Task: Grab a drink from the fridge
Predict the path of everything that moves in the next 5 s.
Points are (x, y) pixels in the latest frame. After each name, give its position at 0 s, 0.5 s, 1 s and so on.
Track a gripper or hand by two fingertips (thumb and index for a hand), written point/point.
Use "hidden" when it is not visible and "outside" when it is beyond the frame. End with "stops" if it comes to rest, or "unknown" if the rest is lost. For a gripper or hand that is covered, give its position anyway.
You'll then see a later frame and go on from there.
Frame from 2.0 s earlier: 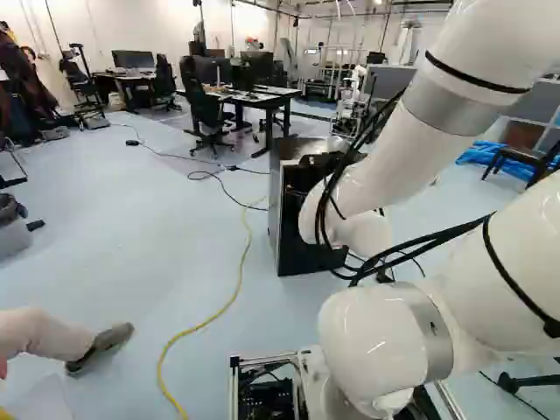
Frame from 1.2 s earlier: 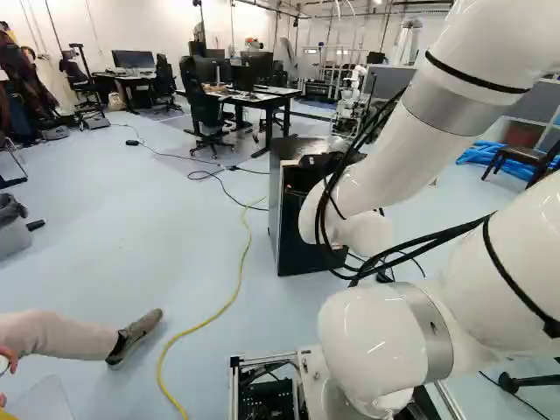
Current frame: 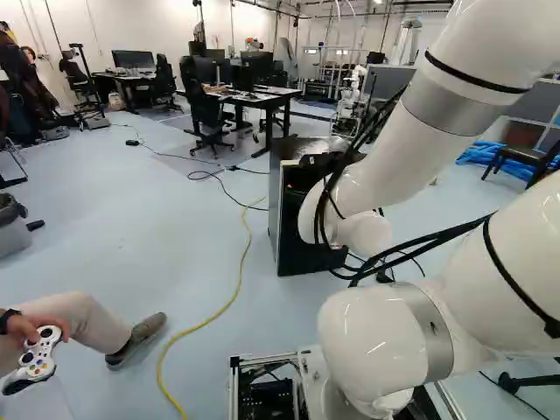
white game controller: (39, 354) (57, 352) stops
hand on the left: (36, 340)/(66, 340) (55, 339)/(82, 340) (63, 339)/(88, 339) (62, 339)/(87, 340) (62, 339)/(85, 342) (60, 338)/(82, 342) stops
robot's right gripper: (290, 188)/(328, 187) (289, 188)/(327, 187) (286, 189)/(324, 187) (285, 186)/(323, 186) (282, 183)/(321, 184) (278, 179)/(316, 181) (267, 185)/(304, 185) (258, 190)/(293, 190) (255, 190)/(289, 191) stops

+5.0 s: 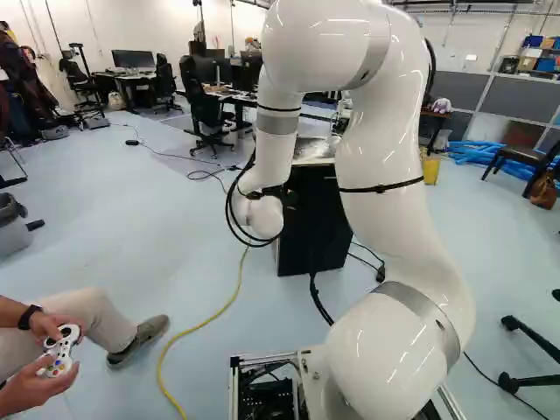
robot's right gripper: (256, 190)/(288, 193) (260, 190)/(291, 195) (267, 186)/(296, 193) (271, 181)/(299, 190) (275, 177)/(302, 188) (279, 174)/(304, 187) stops

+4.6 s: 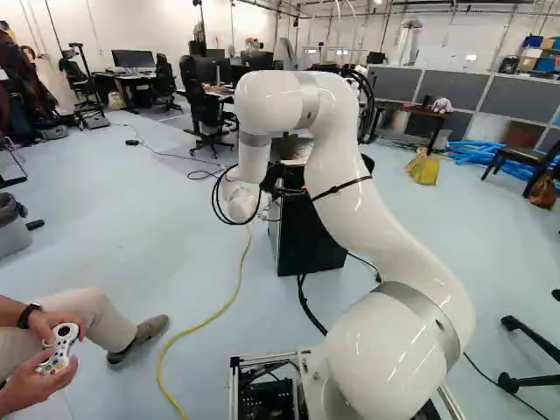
black mini fridge door: (320, 217) (320, 217) (320, 217) (321, 218) (323, 223) (324, 226) (324, 226) (324, 226) (326, 229) (329, 233) (334, 238)
robot's right gripper: (280, 174)/(305, 187) (282, 174)/(307, 188) (285, 175)/(309, 190) (287, 176)/(310, 191) (289, 178)/(313, 194) (290, 181)/(315, 196) (293, 184)/(318, 200) (297, 186)/(323, 202) (305, 188)/(332, 204) (316, 192)/(344, 210) (331, 199)/(358, 219)

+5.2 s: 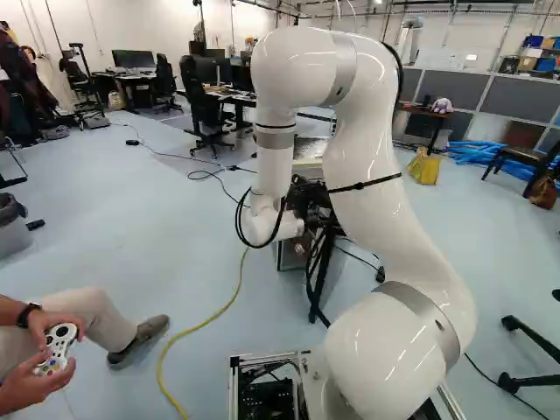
black mini fridge door: (337, 241) (347, 246) (357, 249) (367, 251) (378, 249) (389, 246) (399, 241) stops
robot's right gripper: (338, 202)/(366, 223) (360, 212)/(386, 238) (381, 219)/(402, 249) (392, 214)/(406, 245) (404, 208)/(411, 239) (418, 204)/(418, 235) (430, 201)/(426, 231) (428, 196)/(430, 227) (424, 188)/(439, 217) (417, 181)/(442, 207) (402, 177)/(434, 198)

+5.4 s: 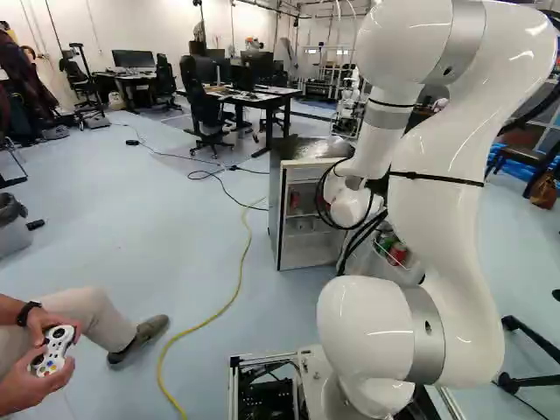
white game controller: (52, 351) (52, 351) (55, 349) (61, 347) (77, 344) (101, 333) (103, 328) (104, 322) (105, 319) (116, 315) (131, 320)
yellow cable: (219, 313) (219, 313) (219, 313) (219, 313) (219, 313) (219, 313) (219, 313) (219, 313) (219, 313) (230, 313) (238, 312)
hand on the left: (39, 344)/(75, 341) (38, 344)/(74, 341) (42, 342)/(77, 340) (50, 341)/(83, 338) (70, 337)/(99, 334) (97, 326)/(120, 324) (99, 321)/(121, 318) (101, 315)/(121, 311) (101, 312)/(122, 309) (111, 309)/(132, 306) (127, 315)/(145, 309)
hand on the right: (46, 348)/(70, 358) (45, 348)/(70, 357) (48, 347)/(74, 356) (53, 347)/(80, 355) (70, 346)/(96, 352) (95, 334)/(118, 342) (96, 329)/(120, 336) (98, 324)/(121, 330) (99, 320)/(123, 326) (110, 315)/(133, 321) (125, 321)/(147, 328)
robot's right gripper: (388, 175)/(423, 193) (366, 177)/(402, 190) (344, 181)/(378, 189) (323, 189)/(354, 193) (319, 196)/(350, 200) (317, 202)/(347, 205) (315, 207)/(343, 210) (313, 213)/(340, 216) (311, 217)/(337, 220) (306, 218)/(331, 220) (302, 216)/(327, 217)

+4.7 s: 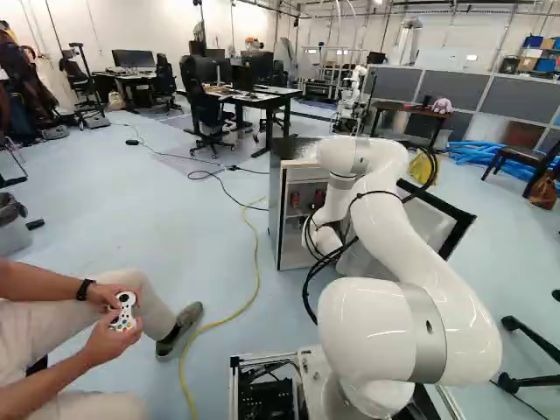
white game controller: (123, 312) (136, 325) (143, 336) stops
hand on the left: (118, 306)/(138, 304) (132, 321)/(150, 313) (139, 332)/(157, 322) (142, 336)/(160, 325) (143, 334)/(161, 325) (144, 333)/(162, 325) (144, 331)/(162, 325) (144, 331)/(162, 325) (144, 330)/(161, 324) (142, 324)/(161, 325) (144, 322)/(162, 326)
hand on the right: (117, 312)/(139, 319) (130, 328)/(152, 334) (138, 339)/(159, 344) (141, 342)/(162, 347) (142, 341)/(163, 346) stops
robot's right gripper: (305, 217)/(329, 219) (301, 215)/(325, 216) (298, 215)/(321, 214) (293, 213)/(316, 210) (292, 212)/(313, 208) (292, 210)/(313, 205) (291, 209)/(312, 203) (291, 210)/(311, 204) (291, 207)/(311, 200) stops

